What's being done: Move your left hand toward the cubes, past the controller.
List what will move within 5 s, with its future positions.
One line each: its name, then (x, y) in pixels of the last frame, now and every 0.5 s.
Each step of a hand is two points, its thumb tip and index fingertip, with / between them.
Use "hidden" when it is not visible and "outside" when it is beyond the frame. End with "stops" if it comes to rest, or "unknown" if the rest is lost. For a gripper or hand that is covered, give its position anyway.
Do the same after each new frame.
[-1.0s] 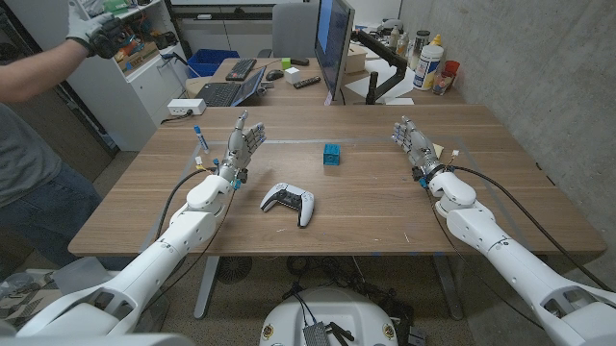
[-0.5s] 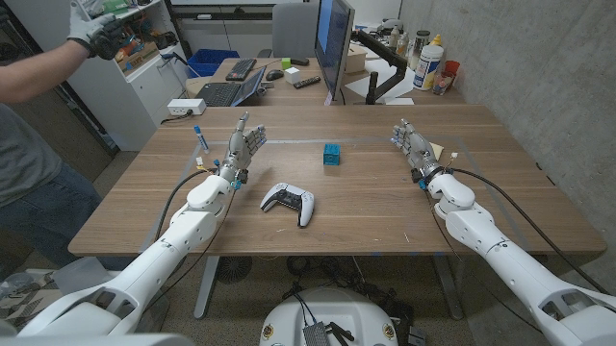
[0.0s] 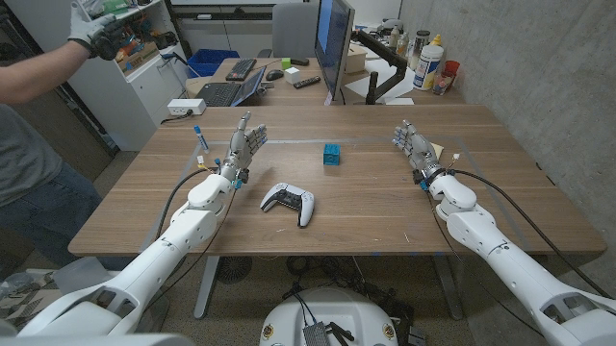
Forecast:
left robot hand: (249, 111)/(264, 125) (254, 112)/(266, 125) (258, 112)/(267, 124) (264, 111)/(268, 121) (274, 110)/(273, 115) (284, 112)/(278, 110) (291, 117)/(282, 110) (301, 120)/(291, 109) (310, 121)/(301, 106) (317, 123)/(309, 106) (321, 127)/(317, 108)
right robot hand: (404, 120)/(397, 128) (403, 121)/(396, 129) (404, 122)/(396, 129) (406, 122)/(397, 130) (409, 123)/(400, 131) (411, 123)/(402, 131) (413, 124)/(404, 132) (416, 124)/(406, 133) stops

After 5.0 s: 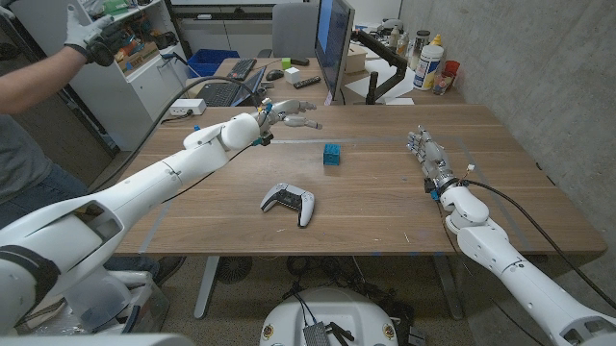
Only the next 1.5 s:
left robot hand: (321, 127)/(317, 108) (326, 133)/(322, 111) (331, 139)/(329, 117) (335, 143)/(335, 121)
gloved human hand on the right: (70, 6)/(113, 17) (65, 4)/(108, 14) (63, 3)/(105, 12) (57, 2)/(100, 11)
gloved human hand on the left: (13, 17)/(19, 0) (21, 24)/(45, 1) (25, 29)/(50, 4) (30, 34)/(53, 9)

